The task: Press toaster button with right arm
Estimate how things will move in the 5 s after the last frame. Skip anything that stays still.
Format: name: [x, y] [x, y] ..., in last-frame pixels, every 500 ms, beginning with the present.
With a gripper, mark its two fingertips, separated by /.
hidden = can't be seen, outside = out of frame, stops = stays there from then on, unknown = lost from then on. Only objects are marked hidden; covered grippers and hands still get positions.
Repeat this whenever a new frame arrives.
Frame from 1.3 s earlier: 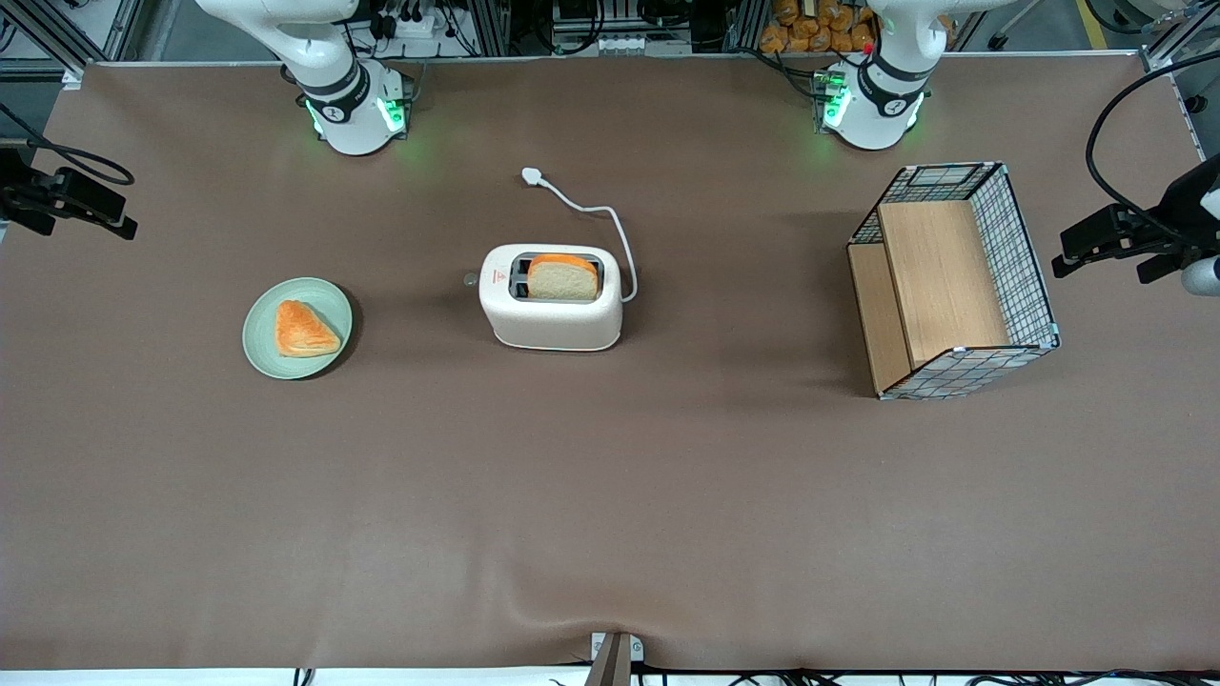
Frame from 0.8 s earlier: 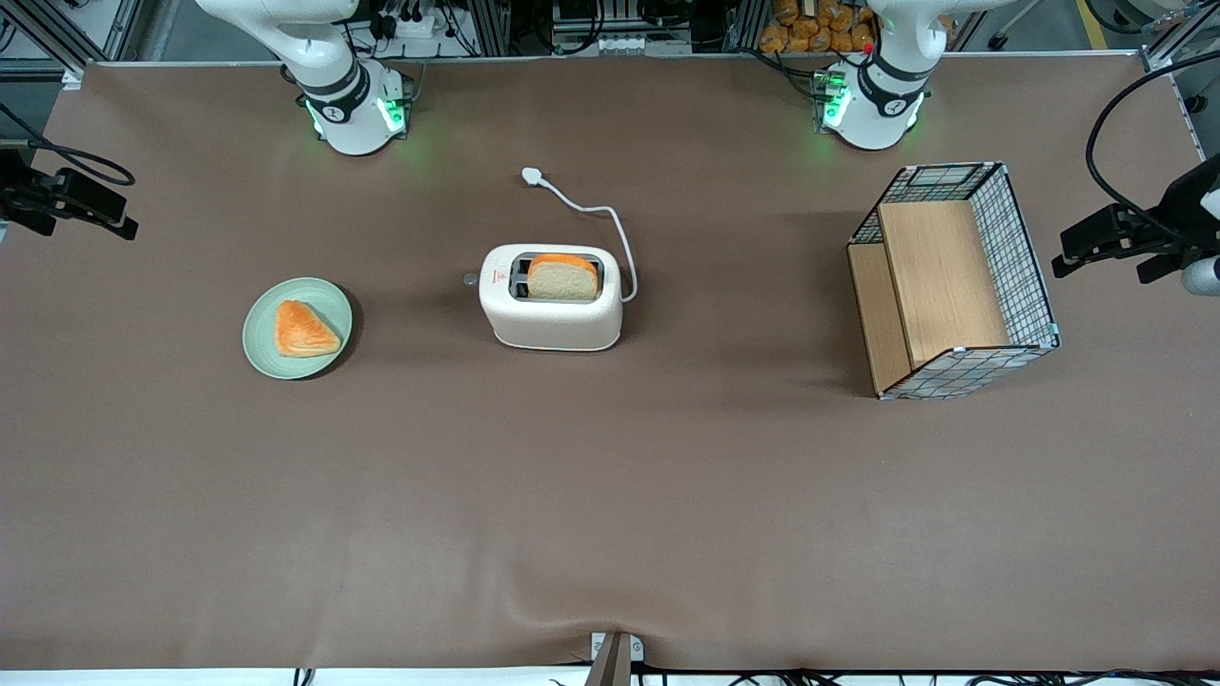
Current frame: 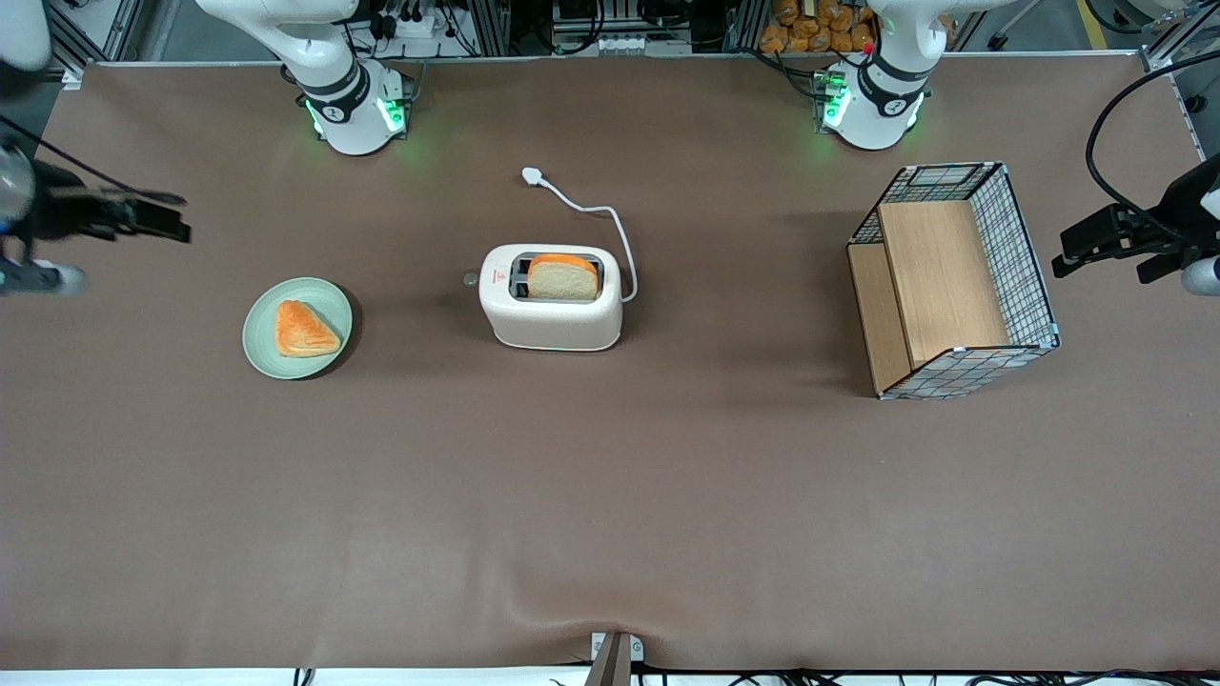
gripper: [124, 236]/[192, 237] [226, 259]/[276, 257] [332, 278]/[375, 274] [401, 272]/[442, 270] [445, 278]/[468, 276] [474, 280]/[474, 280] [473, 274]/[473, 274] [475, 280]/[475, 280] stops

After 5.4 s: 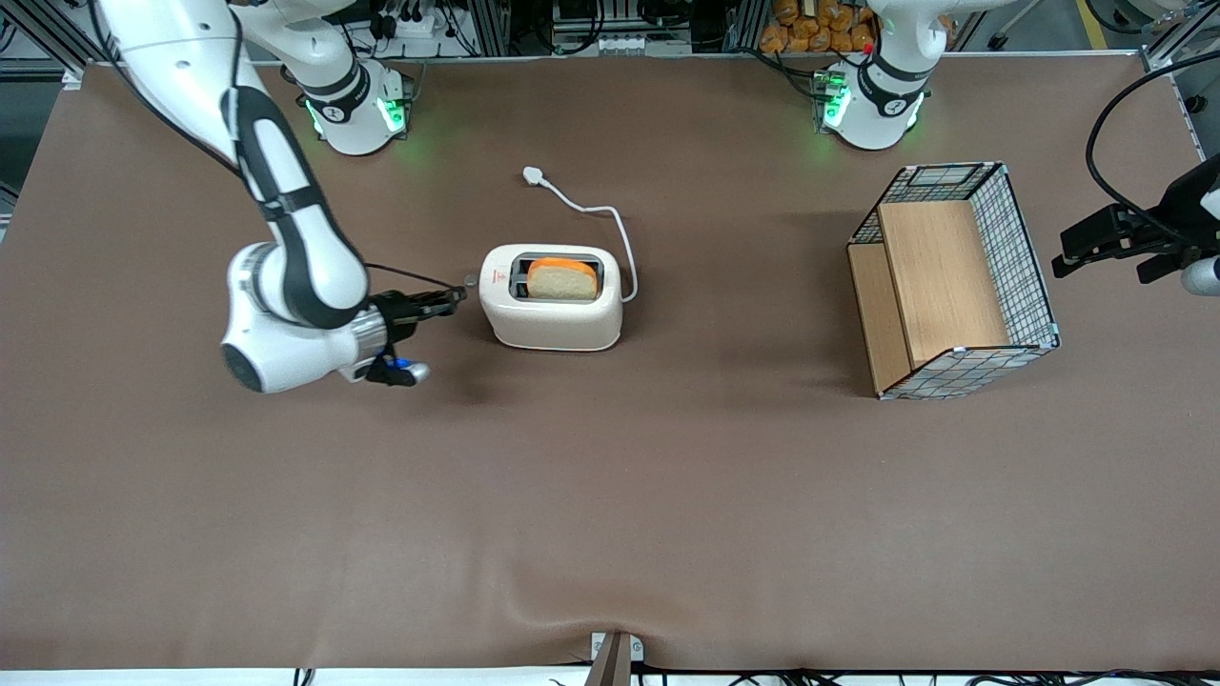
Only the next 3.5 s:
gripper: [464, 291]/[465, 291] [355, 319]/[377, 319] [220, 321]/[275, 318] [123, 296]/[187, 295] [98, 239]/[165, 242] [85, 222]/[154, 229] [56, 206]/[128, 213] [49, 219]/[122, 227]

